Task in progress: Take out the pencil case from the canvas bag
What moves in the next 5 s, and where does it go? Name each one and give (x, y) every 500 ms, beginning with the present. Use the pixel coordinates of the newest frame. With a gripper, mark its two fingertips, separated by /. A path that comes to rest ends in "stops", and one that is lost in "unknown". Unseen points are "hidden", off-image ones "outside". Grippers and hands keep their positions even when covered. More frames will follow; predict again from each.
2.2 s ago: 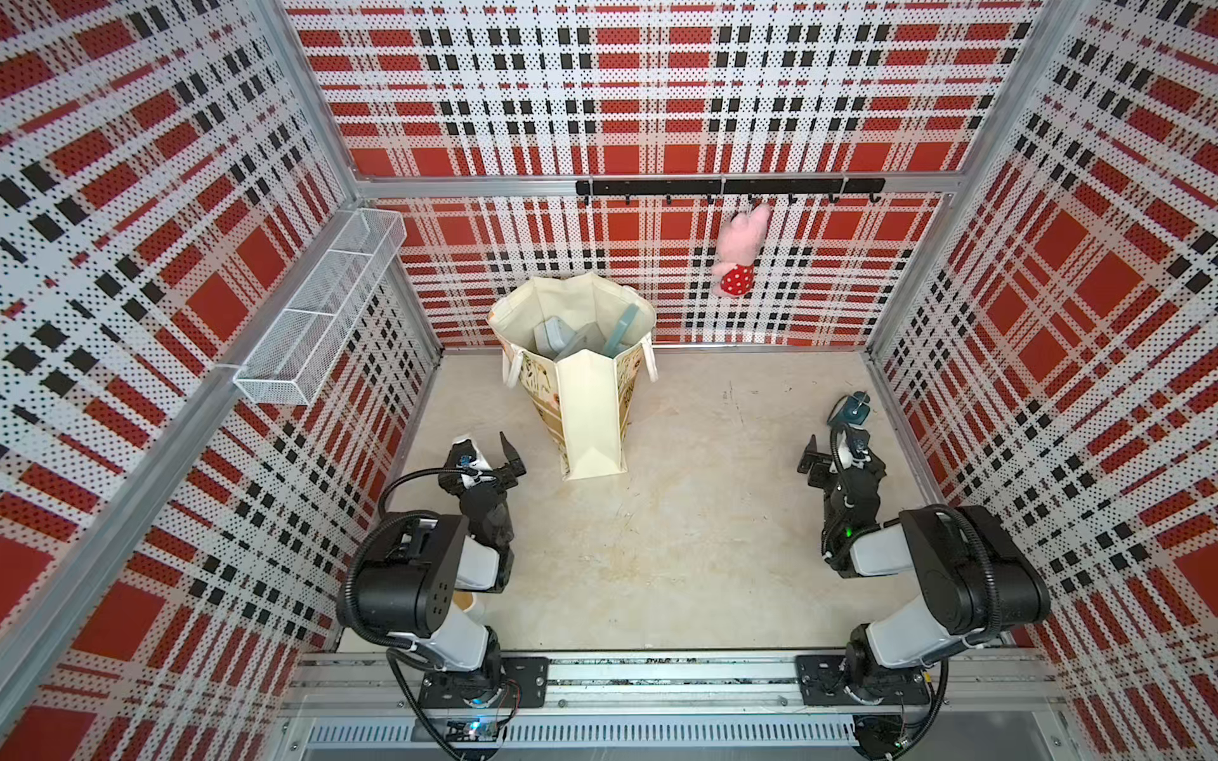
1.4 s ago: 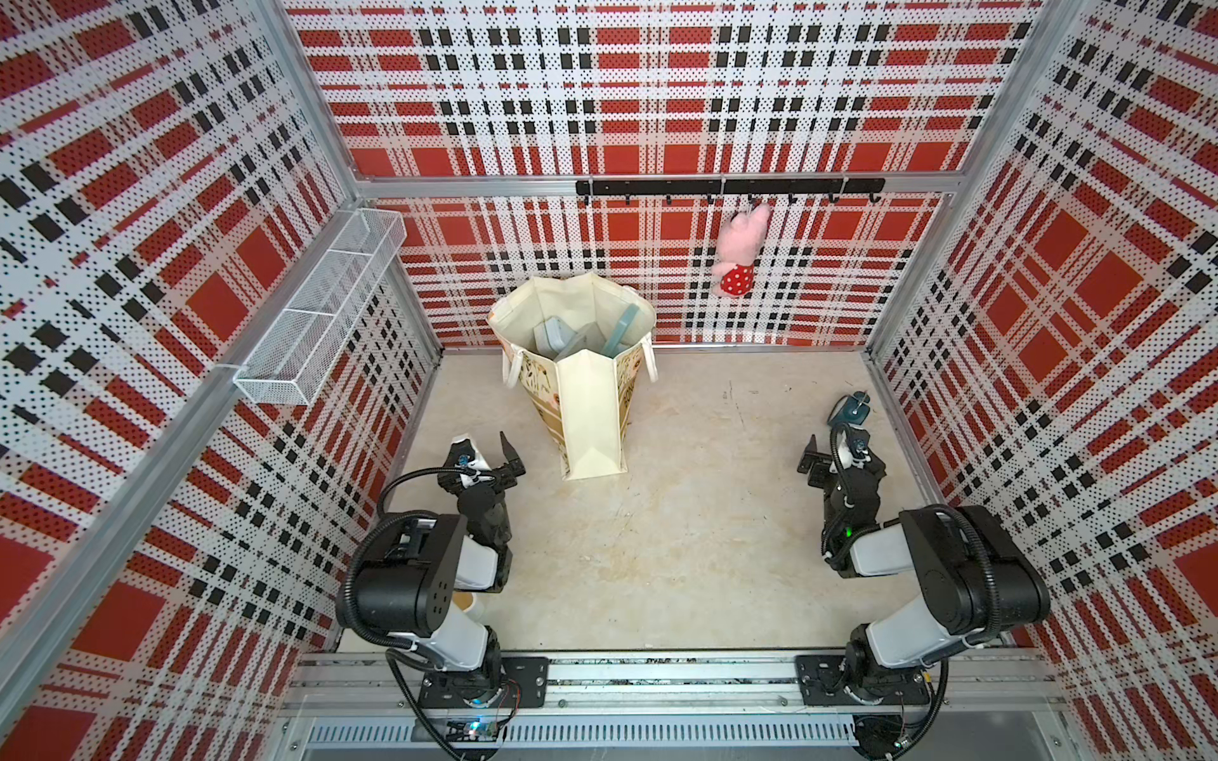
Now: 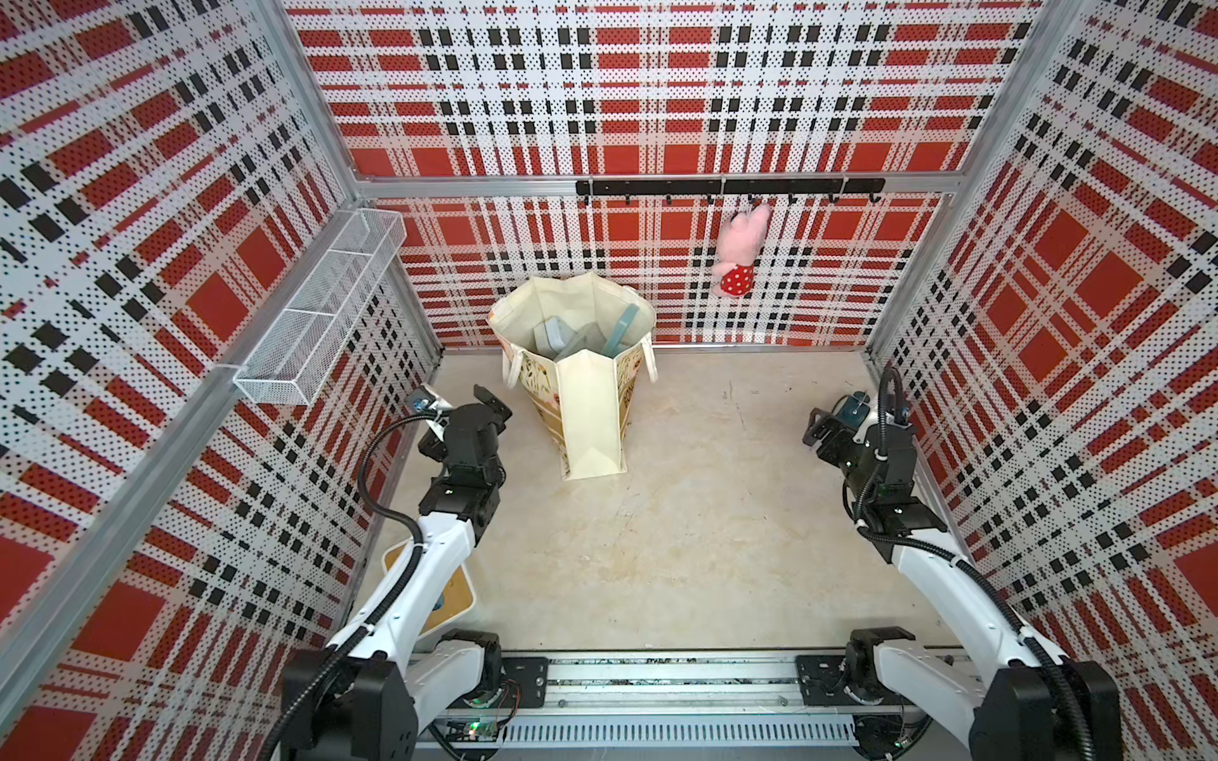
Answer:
cream canvas bag: (577, 371) (577, 371) (577, 371) (577, 371) (577, 371) (578, 370) (585, 366) (593, 364) (598, 367) (593, 377) (584, 395)
long teal pencil case: (613, 344) (613, 344) (613, 344) (613, 344) (613, 344) (613, 344) (617, 345) (624, 349) (630, 357) (627, 379) (620, 410)
translucent grey pencil case: (582, 350) (582, 350) (582, 350) (582, 350) (582, 350) (582, 350) (585, 350) (590, 351) (595, 354) (595, 367) (594, 388)
robot's left gripper: (436, 424)/(477, 390) (432, 349)/(474, 319) (458, 322)/(498, 297) (467, 323)/(500, 304) (473, 330)/(508, 310) (485, 329)/(498, 322) (520, 315)/(521, 315) (530, 313)/(531, 312) (541, 308)/(542, 308) (537, 293)/(537, 293) (563, 298)/(563, 298)
robot's right gripper: (814, 411)/(855, 433) (709, 386)/(751, 392) (682, 387)/(727, 389) (685, 392)/(730, 393) (684, 397)/(729, 398) (684, 393)/(729, 395) (665, 329)/(709, 340) (657, 318)/(689, 330) (660, 328)/(670, 333) (673, 385)/(675, 386) (654, 438)/(656, 439)

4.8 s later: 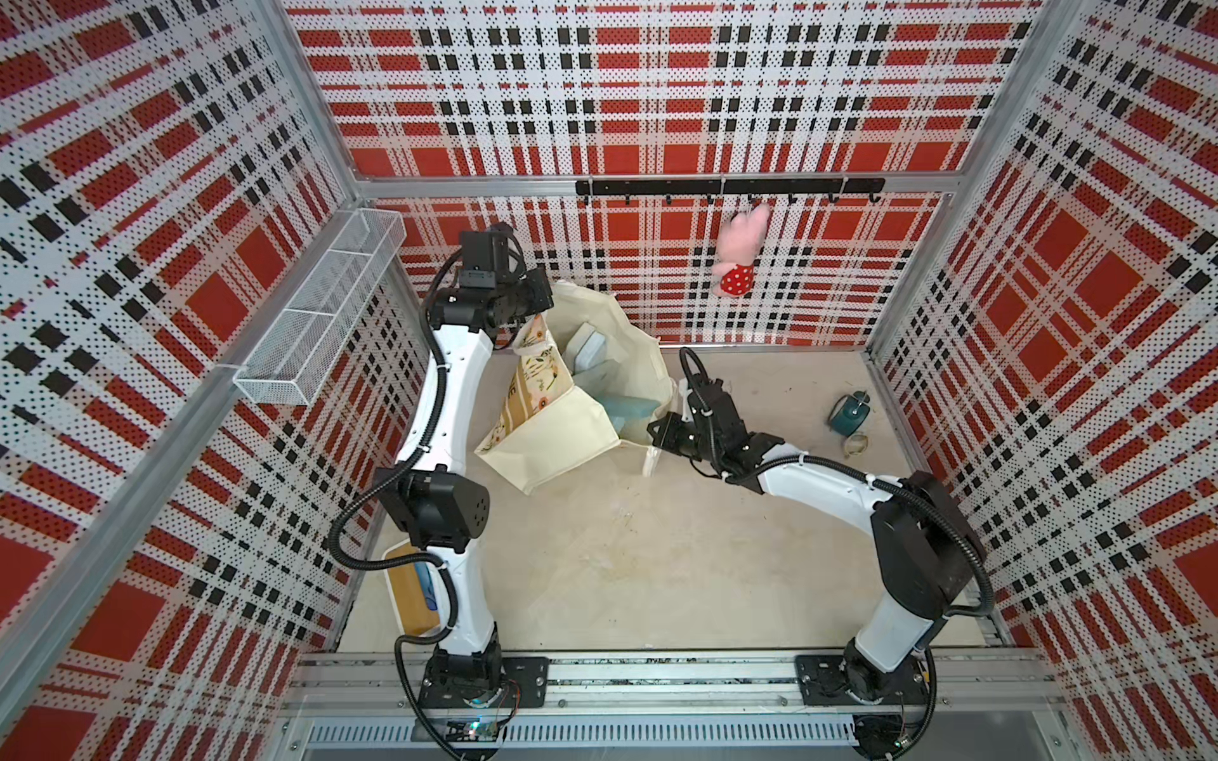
long teal pencil case: (617, 405) (624, 417) (624, 420) (622, 423) (621, 426) (620, 430) (618, 432) (618, 431) (628, 423) (641, 411) (714, 386)
translucent grey pencil case: (590, 384) (599, 394) (602, 396) (605, 398) (612, 400) (620, 403) (629, 405) (632, 405) (635, 406) (638, 409) (641, 417)
robot's left gripper: (548, 290)/(549, 290) (574, 309)/(575, 309) stops
robot's right gripper: (649, 428)/(650, 429) (663, 433)/(685, 442) (664, 430)/(693, 420) (648, 430)/(669, 405) (649, 446)/(664, 410) (647, 451)/(657, 416) (644, 447)/(651, 422) (645, 438)/(648, 427) (656, 441)/(660, 431) (674, 438)/(680, 431) (732, 419)/(740, 415)

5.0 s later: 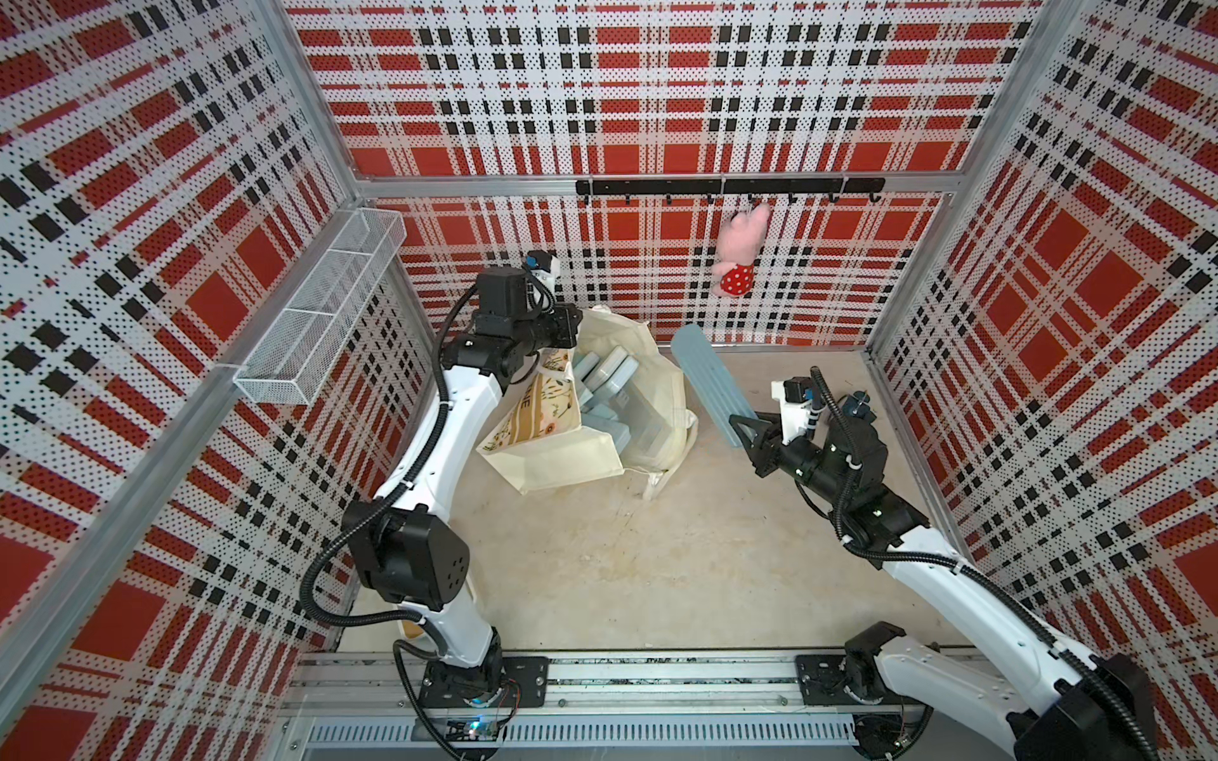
long teal pencil case: (714, 386) (786, 394) (786, 408) (789, 411) (791, 413) (793, 414) (794, 415) (792, 415) (789, 411) (778, 401) (778, 400)
robot's right gripper: (732, 419)/(740, 415) (787, 418)/(798, 418) (794, 420)/(803, 417) (796, 421)/(804, 417) (780, 432)/(808, 414) (781, 409)/(820, 405) (785, 424)/(826, 426) (784, 435)/(823, 436) (784, 433)/(816, 436) (767, 420)/(804, 424) (780, 406)/(824, 410)

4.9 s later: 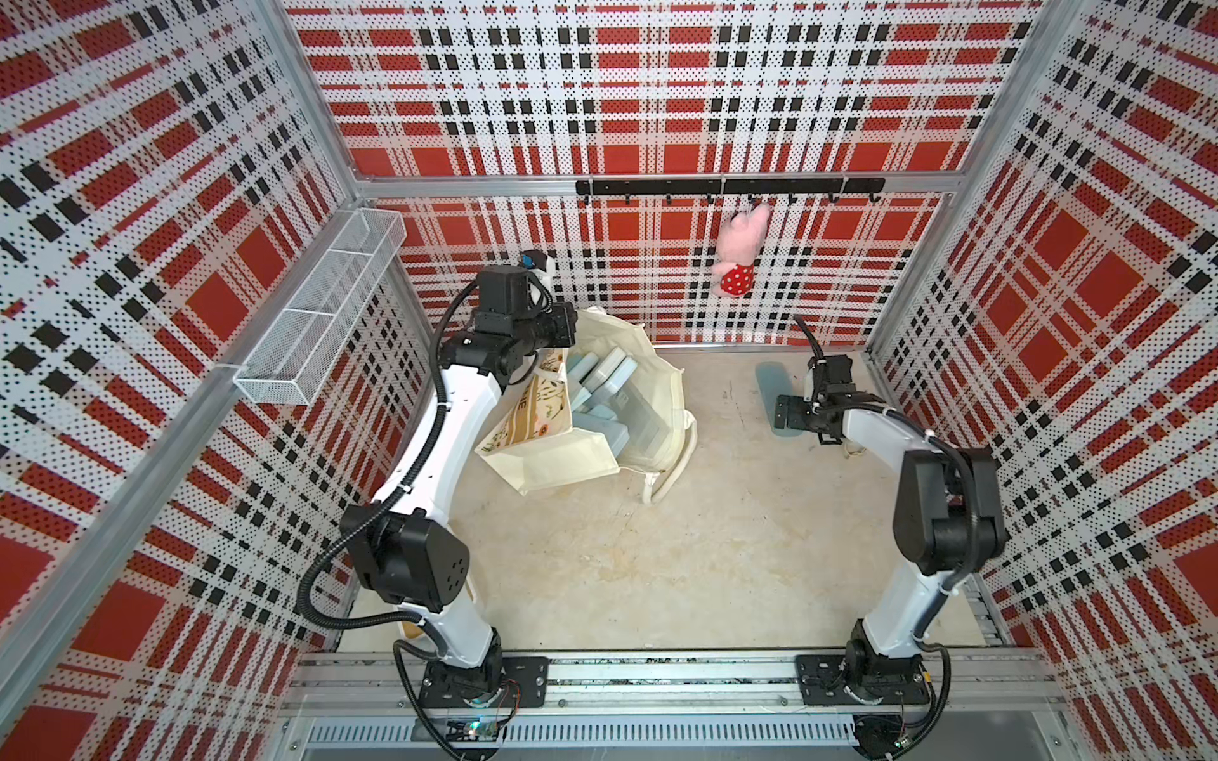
translucent grey pencil case: (641, 419) (645, 420) (658, 438) (658, 438) (658, 438) (659, 438) (660, 438) (661, 437) (665, 435) (669, 432) (682, 420)
robot's left gripper: (574, 316)/(575, 316) (587, 314)/(587, 314) (608, 317)/(609, 317) (610, 317)/(611, 317) (611, 317)/(611, 317) (611, 318)/(611, 318) (612, 318)/(612, 318) (613, 318)/(613, 318) (611, 318)/(611, 318) (606, 318)/(607, 318) (594, 314)/(595, 314)
robot's right gripper: (776, 414)/(819, 418) (754, 401)/(796, 398) (681, 419)/(713, 397) (649, 451)/(669, 433) (649, 444)/(675, 432) (652, 448)/(678, 443) (652, 458)/(678, 455) (653, 462)/(677, 461) (659, 453)/(674, 454) (672, 457)/(683, 457) (694, 454)/(705, 451)

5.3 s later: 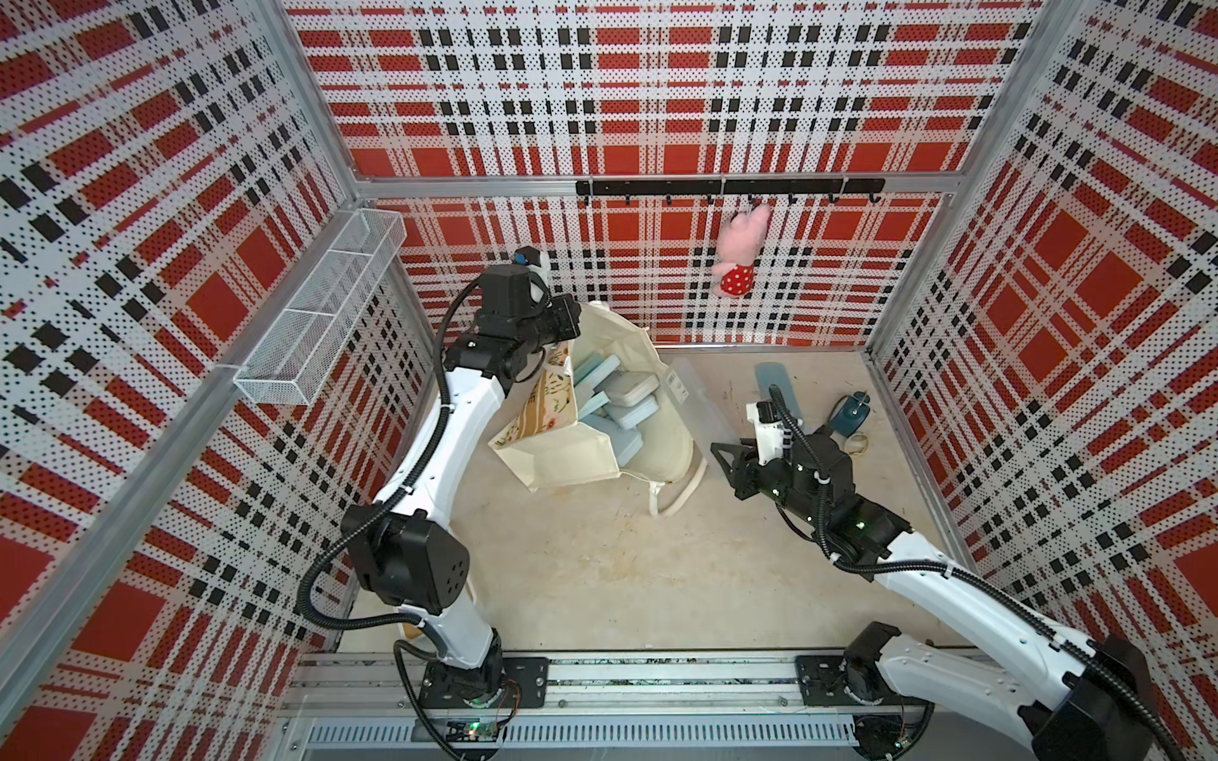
cream canvas bag: (598, 403) (582, 390) (575, 391) (565, 385) (561, 383) (563, 387) (565, 391) (570, 390) (598, 396) (624, 403) (622, 409)
translucent grey pencil case: (697, 405) (754, 394) (740, 396) stops
wide pale blue pencil case: (607, 436) (596, 415) (588, 418) (576, 416) (571, 415) (573, 419) (576, 423) (581, 424) (612, 430) (642, 436) (645, 436)
robot's left gripper: (576, 307)/(577, 307) (549, 297)/(550, 297) (546, 299)/(547, 299) (534, 276)/(534, 275) (534, 275)/(534, 275) (533, 284)/(533, 284) (534, 291)/(534, 291) (551, 289)/(552, 289) (592, 290)/(592, 290) (621, 297)/(621, 297) (622, 308)/(622, 308)
robot's right gripper: (713, 446)/(725, 442) (756, 429)/(770, 427) (745, 410)/(757, 406) (744, 405)/(754, 400) (749, 405)/(759, 400) (741, 417)/(760, 407) (732, 416)/(759, 405) (728, 384)/(761, 380) (742, 393)/(765, 393) (669, 427)/(683, 426) (656, 424)/(670, 431)

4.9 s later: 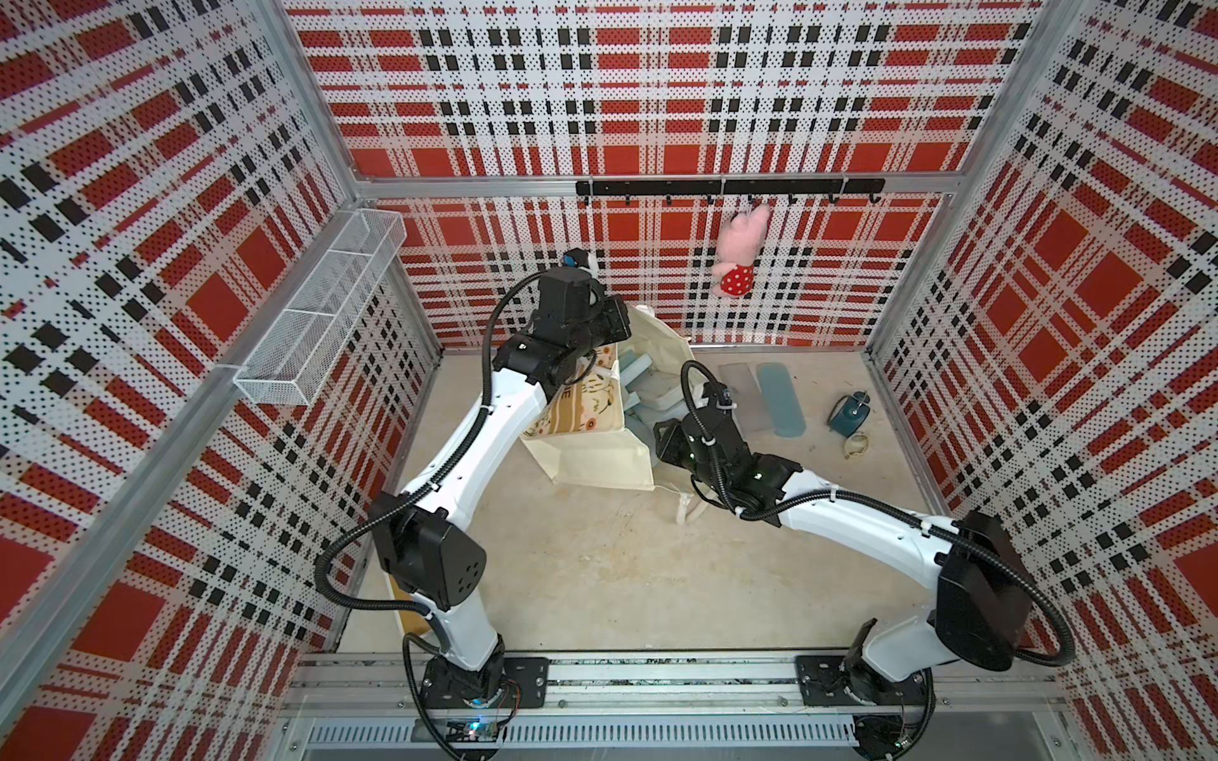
cream canvas bag: (622, 409) (622, 409) (623, 409) (624, 409) (625, 409) (626, 407) (622, 406) (614, 402) (601, 398) (582, 394) (585, 399)
wide pale blue pencil case: (645, 436) (643, 436) (643, 430) (643, 425) (650, 419) (666, 410) (688, 403) (709, 398) (731, 390) (787, 410) (823, 457)
robot's left gripper: (624, 308)/(625, 308) (619, 309)/(620, 309) (618, 308)/(618, 308) (618, 309)/(618, 308) (617, 309)/(618, 308) (603, 308)/(604, 308) (597, 307)/(597, 307) (581, 305)/(582, 305) (564, 301)/(565, 301) (547, 297)/(547, 297) (559, 300)/(560, 299)
robot's right gripper: (657, 426)/(671, 431) (651, 420)/(669, 432) (650, 415)/(669, 431) (654, 412)/(671, 426) (657, 413)/(668, 422) (675, 420)/(686, 428) (692, 423)/(703, 431) (723, 424)/(735, 429) (748, 427)/(759, 429) (806, 447)/(818, 455) (829, 477)/(837, 491)

